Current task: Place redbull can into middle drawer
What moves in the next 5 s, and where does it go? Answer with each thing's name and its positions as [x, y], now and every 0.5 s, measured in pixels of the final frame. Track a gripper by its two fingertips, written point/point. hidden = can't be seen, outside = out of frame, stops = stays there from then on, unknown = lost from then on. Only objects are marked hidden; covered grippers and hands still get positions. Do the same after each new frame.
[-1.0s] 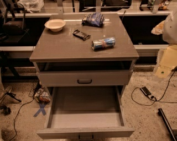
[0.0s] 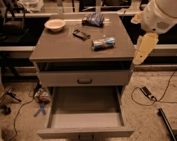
blue and silver Red Bull can: [103, 44] [103, 44] [103, 44] [103, 44] [103, 44] [103, 44] [102, 45] [101, 44] [101, 45] [106, 46] [112, 51]
robot gripper: [137, 63]/[132, 21] [121, 56]/[115, 20] [115, 55]/[109, 21] [113, 55]/[107, 23] [112, 55]/[108, 27] [113, 54]/[111, 34] [113, 51]/[112, 41] [112, 49]/[111, 40] [113, 50]/[111, 40] [118, 53]/[118, 43] [124, 60]/[124, 49]

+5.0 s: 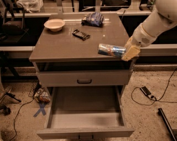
blue and silver Red Bull can: [112, 51] [113, 60] [111, 69] [110, 79] [107, 91] [102, 95] [98, 100] [94, 103] [90, 105] [87, 106] [88, 110]
robot gripper: [124, 60]/[124, 49] [124, 71]/[125, 59] [123, 80]/[123, 69] [121, 89]/[121, 79] [116, 101]/[117, 92] [111, 105]/[112, 96] [106, 109]/[107, 100] [102, 112]/[103, 104] [98, 114]/[98, 105] [94, 114]/[96, 106] [93, 116]/[96, 105]

